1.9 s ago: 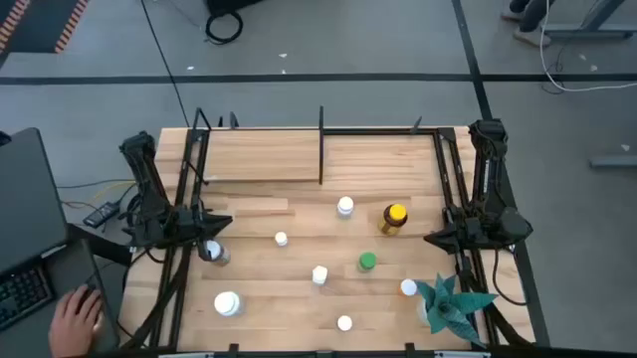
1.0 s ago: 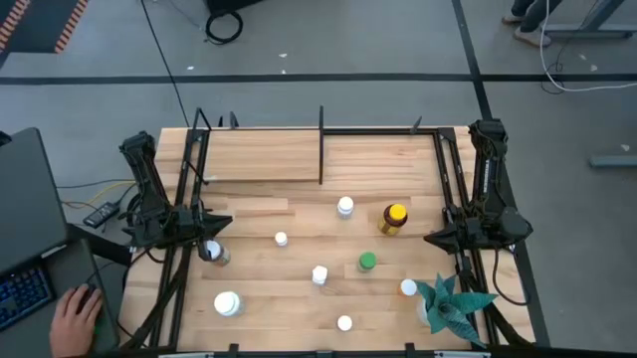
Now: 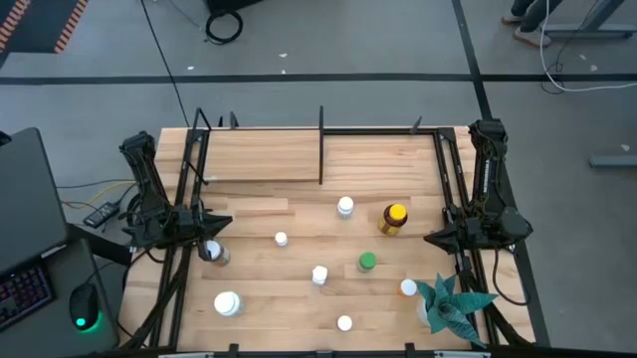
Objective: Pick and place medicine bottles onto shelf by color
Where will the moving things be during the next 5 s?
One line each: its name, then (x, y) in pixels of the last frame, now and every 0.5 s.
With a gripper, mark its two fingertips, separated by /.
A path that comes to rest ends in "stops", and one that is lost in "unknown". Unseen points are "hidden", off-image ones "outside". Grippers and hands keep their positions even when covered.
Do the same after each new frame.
robot's left gripper: (233, 218)/(233, 219) (233, 218)/(233, 219) (233, 218)/(233, 220) (233, 218)/(233, 220) (233, 218)/(233, 219) (232, 218)/(233, 221) (221, 207)/(220, 231) (228, 228)/(228, 252) (241, 256)/(239, 279) (227, 258)/(227, 279) (213, 240)/(217, 260)

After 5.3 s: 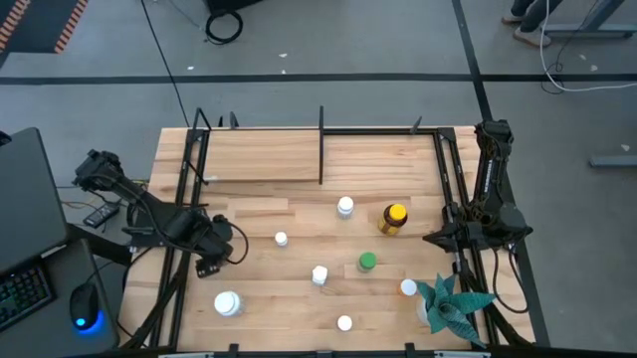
gray bottle with white cap: hidden hidden (218, 253) (221, 227) (225, 192) hidden hidden (224, 130) (225, 130) (225, 128) hidden
robot's left gripper: (208, 236)/(214, 258) (208, 241)/(213, 262) (211, 240)/(215, 261) (215, 235)/(218, 249) (222, 190)/(228, 204) (217, 149)/(226, 160) (218, 130)/(227, 140) (214, 122)/(225, 131) (214, 118)/(225, 127) (211, 109)/(225, 118) (251, 159)/(256, 173)

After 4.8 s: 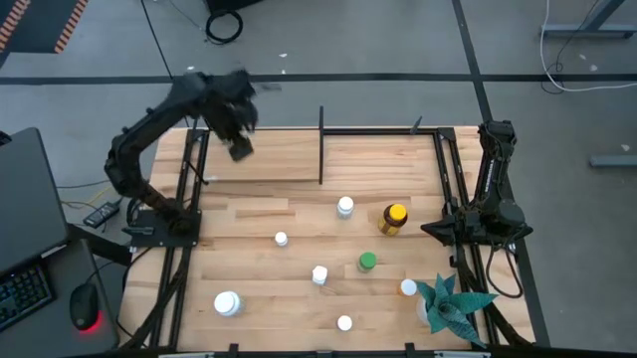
robot's left gripper: (241, 140)/(248, 153) (265, 194)/(268, 209) (272, 217)/(275, 232) (279, 219)/(283, 237) (282, 224)/(286, 243) (281, 227)/(286, 245) (279, 229)/(284, 244) (272, 231)/(274, 240) (254, 212)/(257, 220) (233, 193)/(238, 200) (221, 170)/(228, 175)
robot's right gripper: (421, 227)/(421, 227) (422, 234)/(422, 233) (421, 228)/(420, 227) (414, 219)/(415, 208) (407, 215)/(411, 198) stops

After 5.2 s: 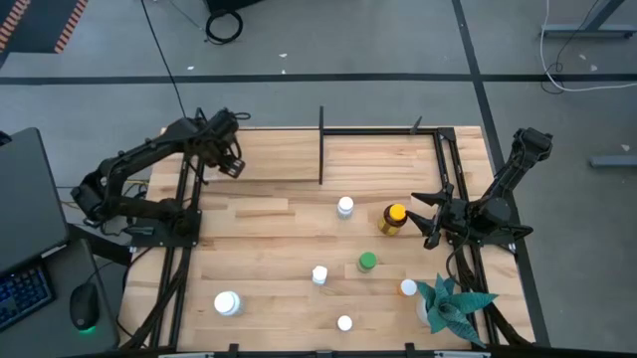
robot's left gripper: (222, 164)/(229, 168) (223, 160)/(228, 168) (214, 160)/(217, 168) (217, 153)/(220, 162) (213, 151)/(216, 159) (213, 151)/(216, 159) (214, 149)/(217, 157) (214, 149)/(218, 159) (210, 144)/(216, 156) (210, 148)/(216, 162) (206, 146)/(212, 161)
robot's right gripper: (406, 211)/(411, 194) (404, 207)/(411, 191) (403, 202)/(411, 186) (403, 197)/(412, 182) (404, 199)/(413, 183) (406, 189)/(417, 174) stops

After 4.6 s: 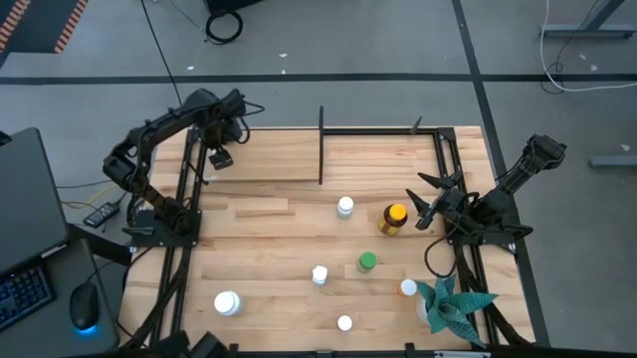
robot's left gripper: (211, 149)/(217, 163) (206, 142)/(212, 158) (233, 169)/(236, 185) (236, 232)/(238, 250) (231, 284)/(235, 301) (229, 299)/(235, 313) (230, 298)/(238, 310) (221, 299)/(232, 317) (214, 286)/(229, 312) (218, 285)/(235, 309) (218, 292)/(234, 315)
robot's right gripper: (406, 189)/(418, 174) (406, 187)/(418, 172) (407, 185)/(419, 171) (406, 191)/(416, 176) (401, 198)/(409, 184) (399, 203)/(406, 189) stops

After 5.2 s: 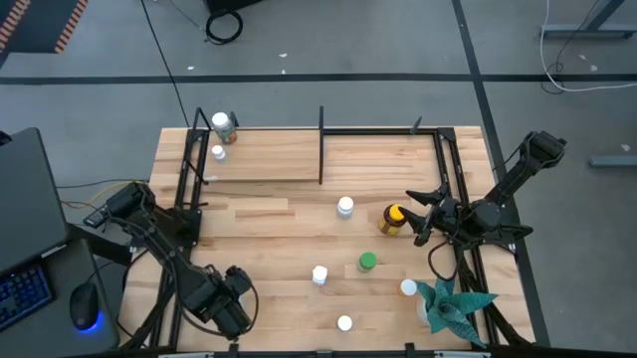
large white bottle: hidden hidden hidden (253, 207) (245, 177) (241, 166) (239, 161) stops
robot's left gripper: (220, 291)/(235, 315) (221, 296)/(230, 312) (237, 273)/(245, 287) (248, 206)/(253, 220) (240, 164)/(244, 177) (236, 150)/(240, 164) (232, 142)/(236, 155) (230, 143)/(235, 155) (232, 141)/(237, 153) (232, 145)/(239, 156) (231, 146)/(240, 158)
robot's right gripper: (399, 207)/(406, 192) (399, 207)/(406, 192) (399, 210)/(405, 195) (398, 212)/(405, 196) (397, 197)/(407, 183) (397, 193)/(407, 179) stops

